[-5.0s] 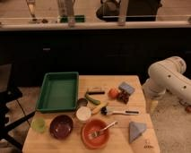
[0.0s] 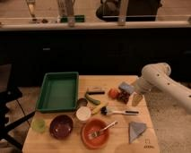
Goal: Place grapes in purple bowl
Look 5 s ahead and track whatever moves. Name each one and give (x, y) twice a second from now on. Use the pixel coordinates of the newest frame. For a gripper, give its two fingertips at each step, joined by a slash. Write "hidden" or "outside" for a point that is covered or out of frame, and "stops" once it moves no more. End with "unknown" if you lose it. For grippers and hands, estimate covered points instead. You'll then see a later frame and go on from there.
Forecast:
robot gripper: (134, 106)/(132, 101) (134, 106)/(131, 102) (133, 107)/(130, 102) (133, 107)/(130, 103) (132, 108)/(129, 103) (132, 108)/(129, 104) (131, 109)/(128, 105) (131, 109)/(127, 105) stops

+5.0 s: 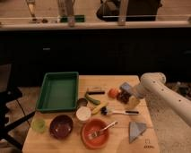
robot gripper: (130, 109)/(127, 105) (130, 110)/(126, 106) (130, 110)/(126, 106) (129, 110)/(126, 107) (129, 111)/(126, 107) (129, 111)/(126, 107) (129, 111)/(126, 108) (128, 112)/(126, 108) stops

